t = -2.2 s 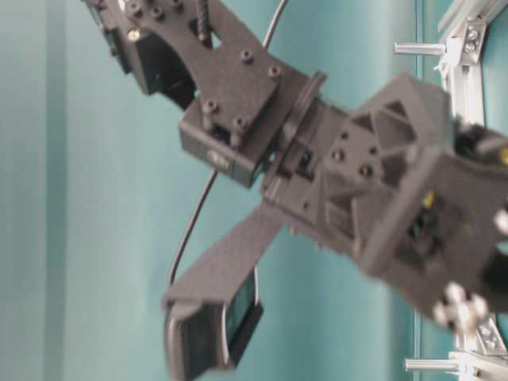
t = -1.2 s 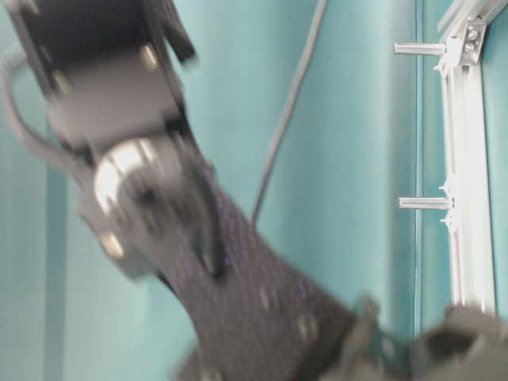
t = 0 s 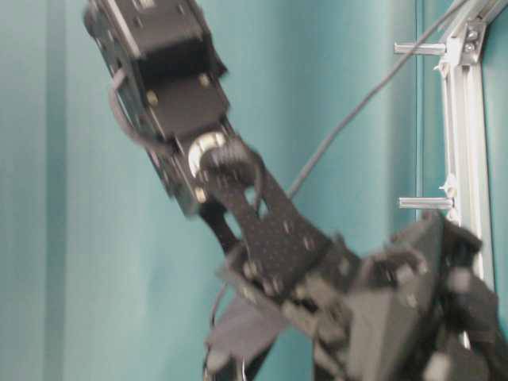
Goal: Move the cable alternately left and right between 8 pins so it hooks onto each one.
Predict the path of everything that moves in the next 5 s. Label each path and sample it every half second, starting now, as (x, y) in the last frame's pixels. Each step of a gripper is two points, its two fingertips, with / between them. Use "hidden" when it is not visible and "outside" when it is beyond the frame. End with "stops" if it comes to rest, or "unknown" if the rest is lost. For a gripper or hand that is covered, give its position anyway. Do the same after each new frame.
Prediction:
white flat cable: hidden hidden (487, 278) (470, 327) (467, 358) hidden hidden (428, 367) (423, 352) (429, 341) (440, 332)
robot's right gripper: outside outside (452, 278)/(450, 261) (452, 330)/(448, 314) outside/(436, 376) outside outside (404, 375)/(403, 361) (412, 355)/(412, 341) (436, 338)/(436, 322) (443, 310)/(444, 294)

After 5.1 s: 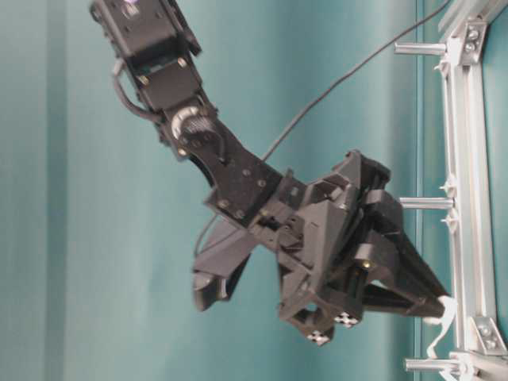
white flat cable: (443, 330) (449, 338) (445, 282) (420, 229) (415, 210) (411, 202) (407, 197) (416, 198) (426, 199) (433, 197) (439, 200)
robot's right gripper: (442, 313)/(443, 296) (429, 337)/(430, 320) (441, 222)/(440, 210) (399, 118)/(400, 108) (392, 68)/(390, 59) (374, 53)/(370, 45) (372, 39)/(368, 33) (359, 17)/(354, 11) (374, 35)/(368, 30) (421, 19)/(418, 11) (414, 18)/(420, 5)

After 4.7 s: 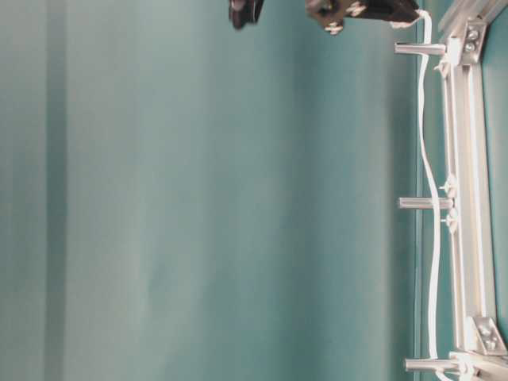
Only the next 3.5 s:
white flat cable: (434, 195) (444, 205) (444, 225) (444, 244) stops
robot's right gripper: (412, 17)/(413, 7) (414, 30)/(421, 18) (444, 16)/(449, 5) (421, 18)/outside outside outside outside outside

